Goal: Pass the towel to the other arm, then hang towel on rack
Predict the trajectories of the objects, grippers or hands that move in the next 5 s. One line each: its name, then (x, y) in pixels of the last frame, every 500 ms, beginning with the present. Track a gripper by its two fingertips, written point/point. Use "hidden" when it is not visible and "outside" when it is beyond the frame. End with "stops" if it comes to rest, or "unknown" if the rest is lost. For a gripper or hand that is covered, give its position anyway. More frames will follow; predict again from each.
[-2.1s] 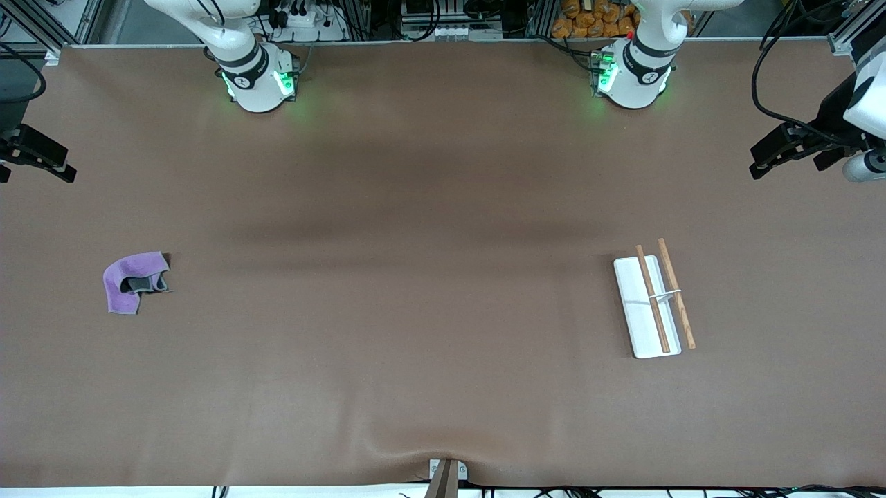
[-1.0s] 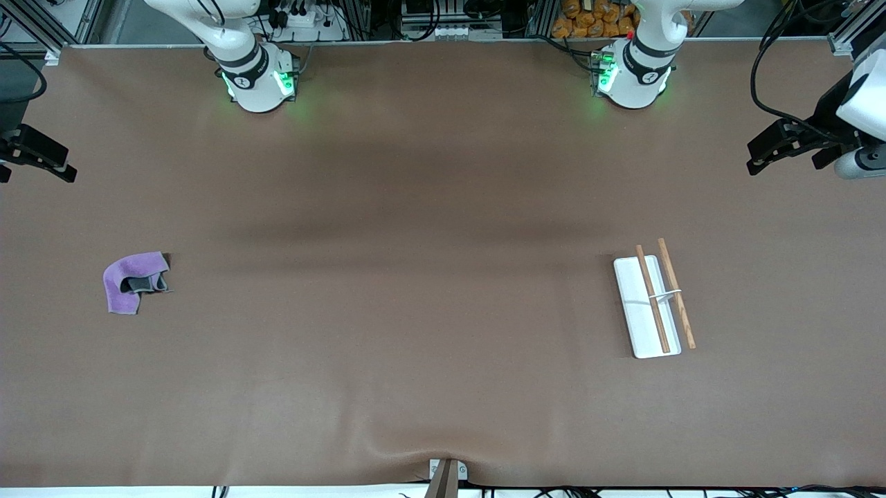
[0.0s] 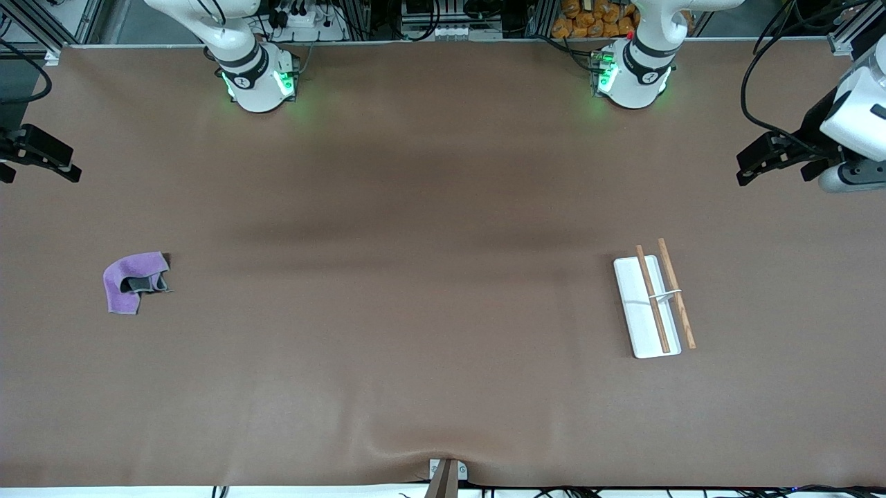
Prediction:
robot's left gripper: (742, 181)/(801, 177) (739, 189)/(796, 185) (735, 216)/(788, 210) (738, 219)/(792, 213) (740, 219)/(794, 213) (740, 218)/(794, 212) (751, 217)/(805, 212) (749, 215)/(803, 209) (747, 214)/(800, 209) (738, 215)/(792, 211) (729, 219)/(782, 216)
robot's right gripper: (16, 178)/(77, 177) (26, 183)/(86, 181) (50, 203)/(105, 202) (33, 247)/(84, 243) (19, 273)/(66, 267) (60, 273)/(100, 268) (86, 284)/(124, 277) (102, 284)/(138, 278) (113, 282)/(139, 278) (130, 279)/(131, 279) (124, 285)/(125, 285)

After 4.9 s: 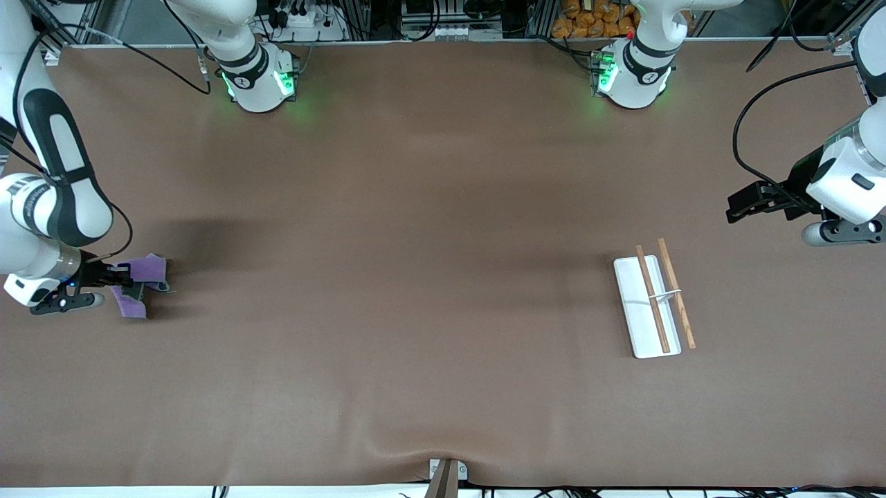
purple and grey towel: (140, 284) (152, 297) (215, 304) (284, 298) (350, 288) (410, 270) (450, 251) (463, 244) (472, 238) stops
robot's left gripper: (731, 219)/(784, 215) (721, 225)/(773, 222) (695, 230)/(742, 226) (657, 244)/(700, 233) (606, 265)/(641, 245) (554, 287)/(576, 260) (513, 288)/(528, 258) (488, 266)/(500, 241) (480, 255)/(489, 235) (475, 238)/(481, 223) (482, 230)/(483, 229)
robot's right gripper: (126, 283)/(128, 282) (133, 298)/(134, 297) (205, 305)/(206, 304) (278, 296)/(280, 295) (348, 290)/(349, 288) (409, 263)/(410, 262) (446, 243)/(447, 241) (467, 231)/(468, 230) (473, 226)/(474, 225) stops

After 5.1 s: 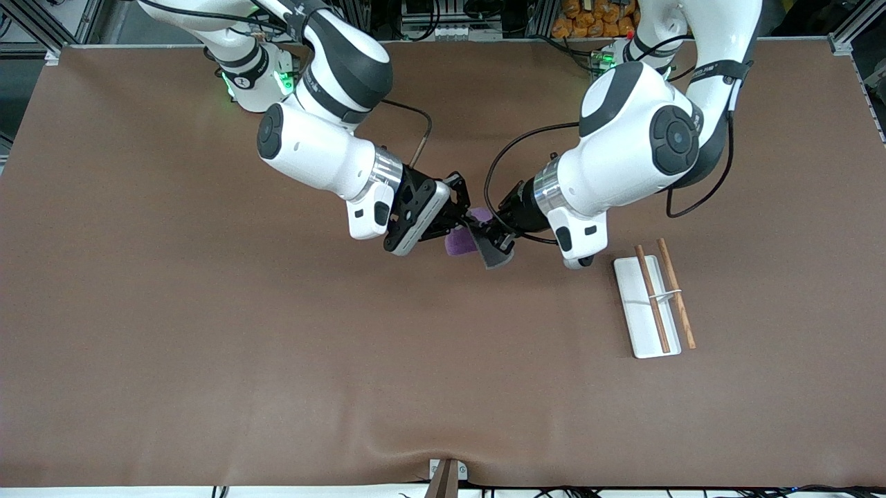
purple and grey towel: (478, 238) (519, 269) (556, 274) (580, 279) (597, 286) (615, 292) (633, 293) (654, 296) (666, 296) stops
robot's left gripper: (483, 231)/(484, 230) (533, 249)/(534, 248) (569, 253)/(570, 252) (596, 262)/(597, 261) (607, 270)/(609, 269) (628, 280)/(629, 280) (654, 283)/(655, 283) (691, 286)/(692, 286) (719, 287)/(720, 287) (708, 289)/(734, 284) (701, 292)/(747, 284)
robot's right gripper: (475, 225)/(476, 223) (464, 233)/(481, 210) (412, 256)/(442, 220) (320, 274)/(353, 241) (238, 270)/(277, 241) (138, 232)/(186, 212) (75, 184)/(127, 182) (40, 165)/(93, 170) (24, 179)/(80, 179) stops

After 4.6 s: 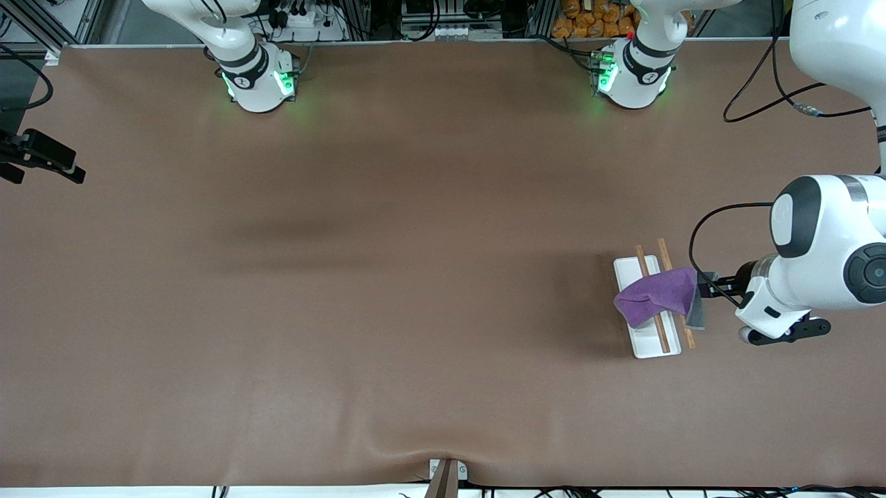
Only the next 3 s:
robot's left gripper: (706, 289)/(736, 284) (704, 291)/(750, 283) (742, 281)/(796, 271) (751, 251)/(807, 241) (768, 227)/(827, 218) (768, 209)/(827, 200) (750, 188)/(808, 181)

